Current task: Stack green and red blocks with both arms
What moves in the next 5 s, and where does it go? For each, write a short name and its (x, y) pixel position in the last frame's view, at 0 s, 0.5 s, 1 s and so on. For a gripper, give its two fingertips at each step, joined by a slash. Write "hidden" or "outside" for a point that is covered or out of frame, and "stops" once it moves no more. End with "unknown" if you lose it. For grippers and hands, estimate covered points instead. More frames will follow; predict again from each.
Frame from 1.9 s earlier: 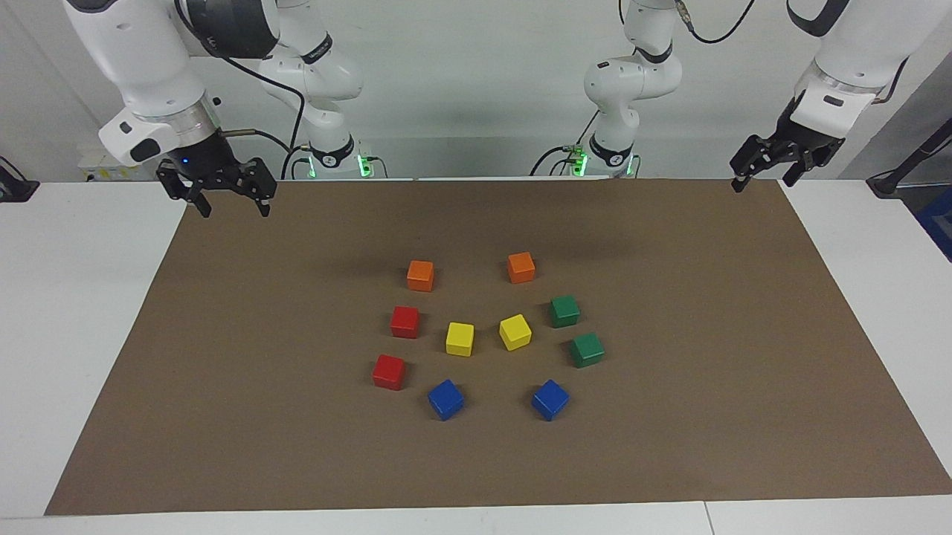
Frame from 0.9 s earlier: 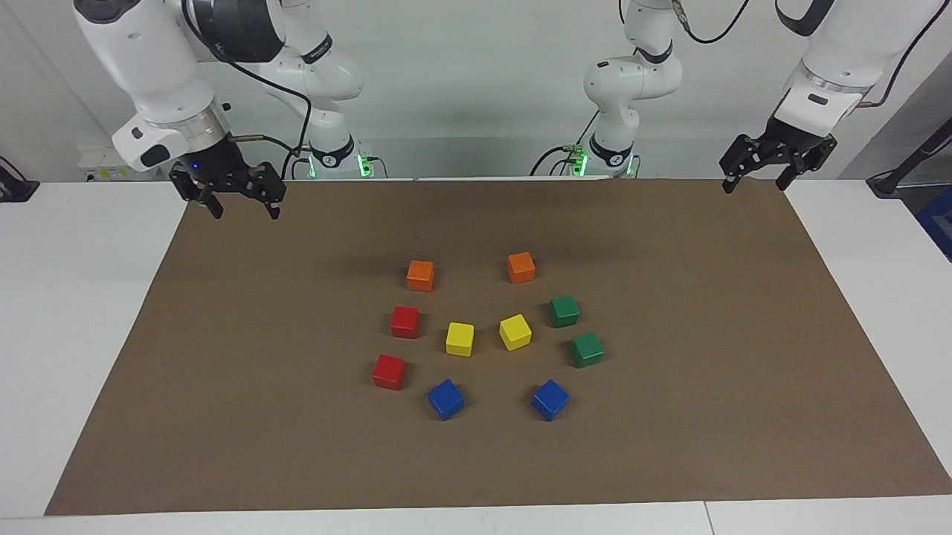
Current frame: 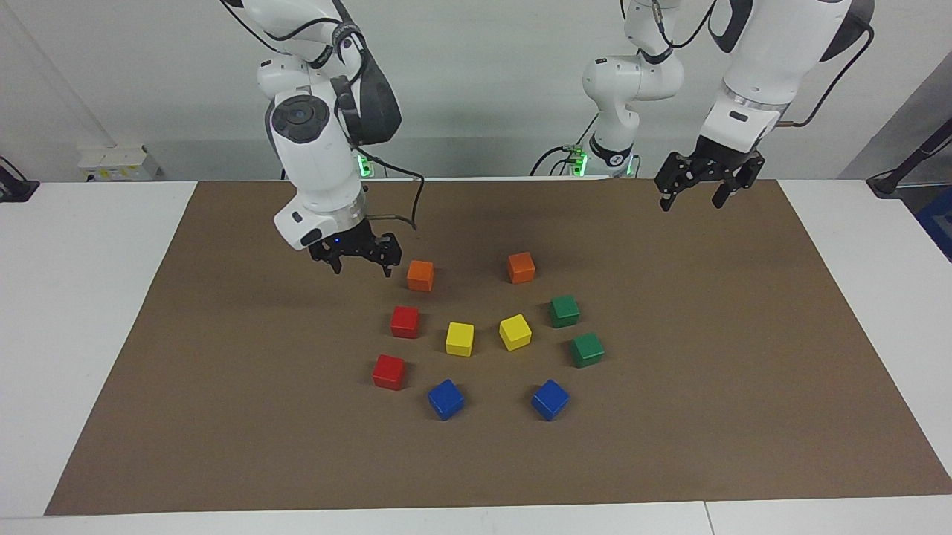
red block: (405, 322) (405, 322) (405, 322) (405, 322) (405, 322) (405, 322) (405, 322) (398, 314) (293, 309) (256, 311) (260, 319)
robot's left gripper: (668, 207)/(716, 204) (640, 223)/(686, 220) (600, 256)/(645, 253) (582, 280)/(625, 276) (566, 299)/(608, 295) (560, 303)/(602, 299) (560, 313)/(600, 307) (558, 326)/(595, 315) (554, 328)/(587, 312) stops
robot's right gripper: (341, 271)/(387, 274) (362, 287)/(407, 289) (376, 303)/(416, 307) (378, 315)/(421, 320) (382, 323)/(423, 328) (382, 326)/(423, 330) (384, 326)/(422, 330) (388, 320)/(412, 323) (277, 312)/(305, 311) (243, 316)/(270, 314) (249, 324)/(275, 322)

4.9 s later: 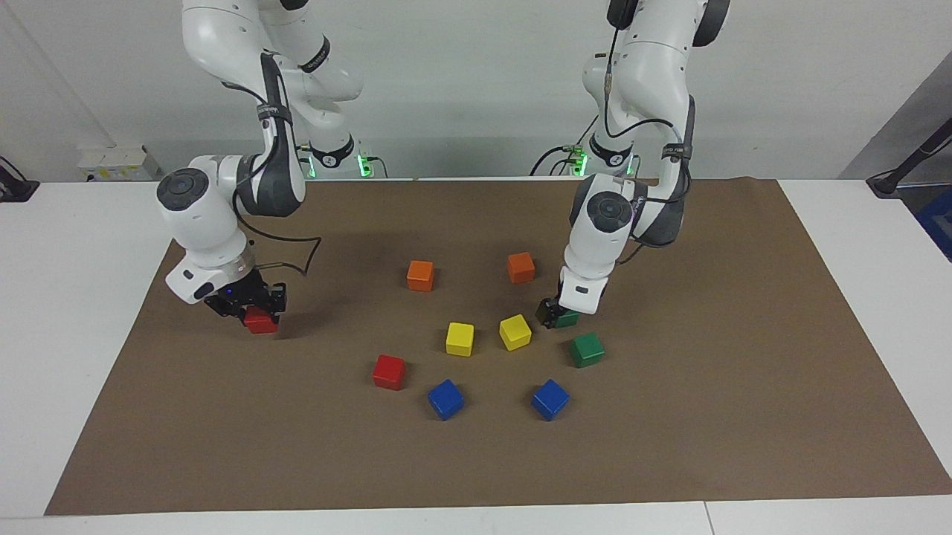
green block: (564, 311) (564, 312) (564, 312) (595, 308) (674, 286) (748, 278) (743, 281) (727, 281) (723, 280) stops
robot's left gripper: (549, 327)/(581, 311) (552, 329)/(578, 316) (556, 329)/(576, 320) (582, 325)/(603, 316) (666, 297)/(689, 289) (738, 289)/(762, 285) (735, 293)/(757, 288) (721, 293)/(741, 287) (715, 293)/(734, 287) (711, 292)/(742, 283) (725, 293)/(763, 286)
robot's right gripper: (248, 323)/(274, 321) (248, 326)/(274, 324) (249, 329)/(274, 327) (246, 328)/(271, 327) (249, 330)/(274, 329) (243, 330)/(280, 328) (234, 322)/(277, 320) (278, 294)/(326, 297) (343, 320)/(390, 324) (354, 357)/(399, 362) (370, 365)/(414, 371)

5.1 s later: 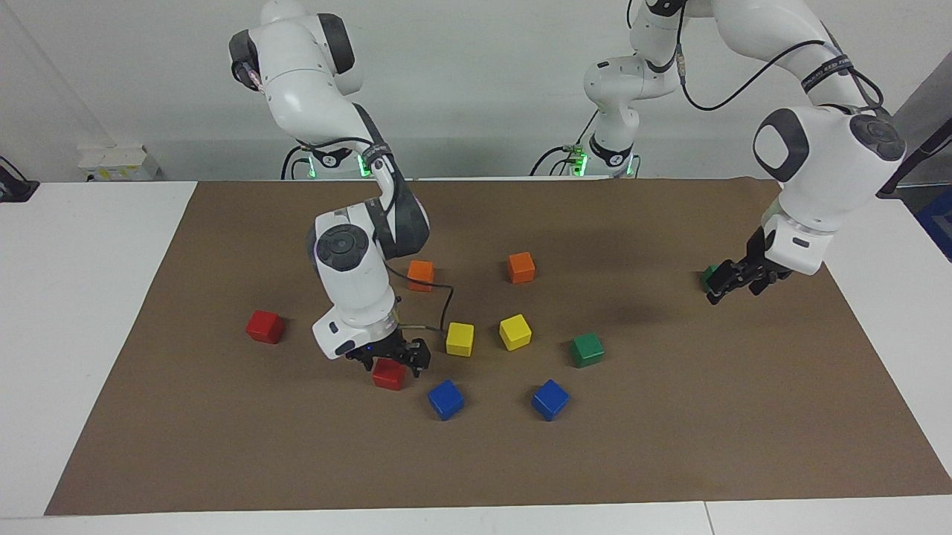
red block: (390, 372) (390, 372) (390, 372) (386, 369) (346, 347) (257, 311) (247, 312) stops
green block: (586, 349) (586, 349) (586, 349) (586, 349) (587, 349) (590, 349) (594, 347) (667, 318) (746, 280) (760, 270) (744, 272)
robot's left gripper: (713, 301)/(751, 292) (614, 331)/(652, 320) (593, 361)/(630, 349) (582, 362)/(619, 350) (576, 360)/(613, 349) (580, 361)/(608, 353) (579, 359)/(601, 353) (654, 329)/(677, 322) (742, 280)/(765, 278) (747, 280)/(769, 278) (732, 279)/(755, 278)
robot's right gripper: (372, 369)/(415, 375) (368, 373)/(412, 379) (367, 374)/(409, 380) (368, 376)/(406, 382) (346, 354)/(373, 356) (234, 309)/(263, 309) (238, 316)/(264, 317) stops

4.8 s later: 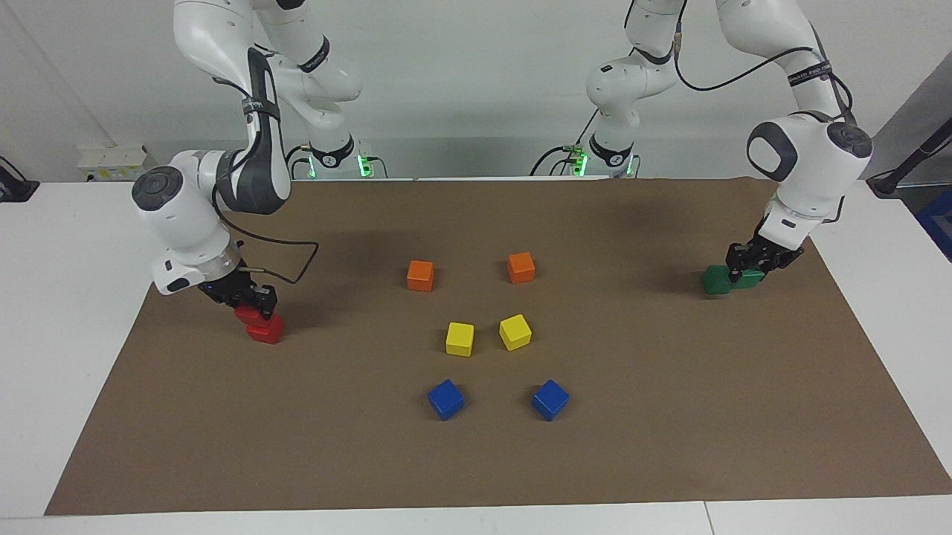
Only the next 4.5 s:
robot's left gripper: (735, 280)/(758, 278) (727, 280)/(749, 278) (726, 278)/(747, 277) (723, 276)/(746, 275) (721, 274)/(760, 272) (751, 265)/(796, 262) (746, 221)/(794, 218) (739, 198)/(786, 195) stops
robot's right gripper: (244, 313)/(267, 317) (237, 314)/(260, 319) (241, 318)/(264, 322) (243, 320)/(265, 324) (243, 320)/(266, 324) (243, 320)/(266, 325) (238, 318)/(270, 324) (235, 316)/(275, 323) (213, 288)/(259, 295) (203, 233)/(257, 232)

